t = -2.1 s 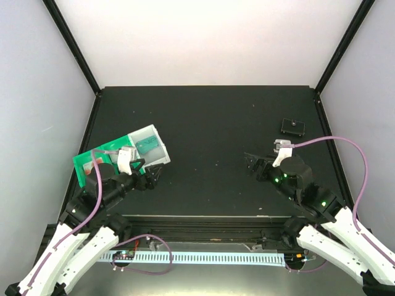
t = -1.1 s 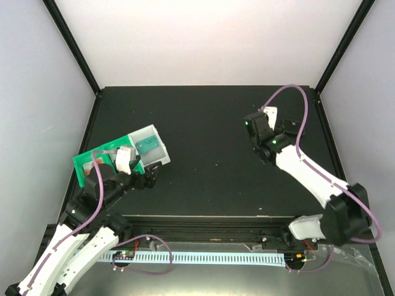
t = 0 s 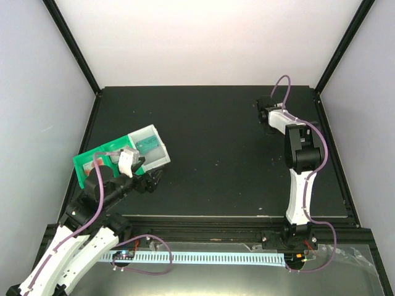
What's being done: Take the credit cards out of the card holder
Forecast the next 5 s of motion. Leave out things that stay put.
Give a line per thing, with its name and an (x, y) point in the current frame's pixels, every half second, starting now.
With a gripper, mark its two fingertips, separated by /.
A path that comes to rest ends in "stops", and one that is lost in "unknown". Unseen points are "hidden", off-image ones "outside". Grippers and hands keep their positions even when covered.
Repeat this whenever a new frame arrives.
black card holder: hidden hidden hidden hidden (229, 159) (209, 195) (216, 206) (211, 187) (211, 187) (209, 186) (207, 185)
left gripper: (145, 158)/(163, 170) (145, 158)/(163, 170) (145, 158)/(163, 169) (143, 158)/(162, 167) (141, 158)/(163, 163) (139, 157)/(161, 163) (145, 161)/(165, 165) (178, 171)/(179, 174) (189, 181)/(190, 184) (195, 186)/(195, 189) (197, 187)/(196, 192)
right gripper: (266, 124)/(267, 133) (265, 125)/(267, 134) (264, 127)/(265, 136) (253, 134)/(255, 141) (225, 158)/(228, 162) (207, 192)/(209, 196) (214, 204)/(215, 208) (213, 186)/(214, 198) (217, 187)/(216, 195) (213, 188)/(211, 193) (213, 189)/(211, 192)

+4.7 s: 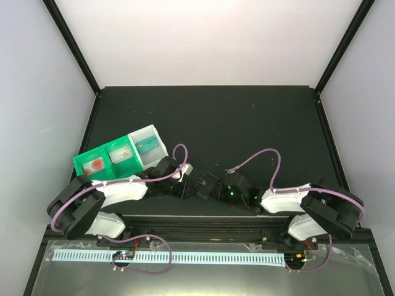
black card holder: (207, 186) (207, 185) (207, 185) (207, 186) (207, 186) (201, 190) (202, 192) (203, 192) (205, 193) (208, 193) (209, 192)

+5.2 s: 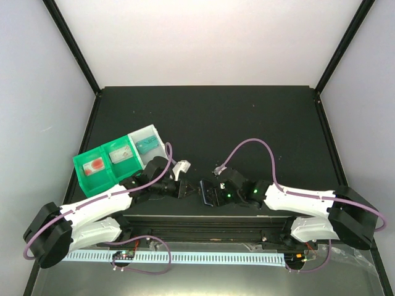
left gripper: (196, 189)/(196, 191) (196, 189)/(196, 191) (195, 188)/(195, 190) (194, 189)/(194, 191) (191, 190)/(191, 192) (188, 192)/(188, 194) (189, 192)/(188, 199) (194, 192)/(194, 197) (194, 187)/(194, 192) stops
right gripper: (207, 192)/(208, 196) (204, 192)/(204, 197) (204, 191)/(205, 196) (206, 191)/(207, 195) (213, 191)/(214, 196) (222, 192)/(223, 198) (225, 194)/(226, 200) (225, 195)/(226, 200) (224, 194)/(224, 199) (212, 187)/(213, 192) (200, 194)/(200, 197)

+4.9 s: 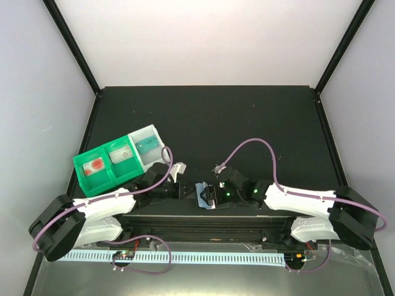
black card holder: (212, 196) (211, 197) (210, 198) (209, 199) (209, 200) (208, 200) stops
right gripper: (200, 194)/(201, 197) (198, 197)/(199, 199) (197, 197)/(198, 199) (197, 197)/(198, 199) (197, 197)/(198, 199) (195, 198)/(195, 200) (195, 198)/(195, 201) (201, 198)/(202, 200) (209, 194)/(209, 197) (203, 193)/(204, 196) (192, 200)/(193, 202)

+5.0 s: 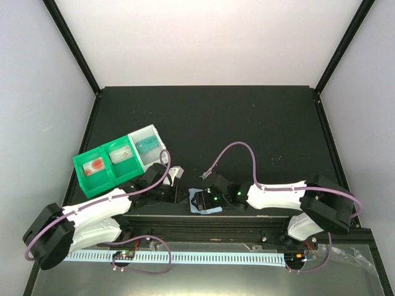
right gripper: (191, 200)/(192, 203) (192, 200)/(193, 203) (196, 200)/(196, 203) (203, 198)/(204, 202) (201, 199)/(201, 202) (195, 201)/(196, 203) (193, 202)/(193, 205) (195, 202)/(195, 205) (198, 200)/(199, 203) (199, 198)/(200, 201) (200, 196)/(201, 199)

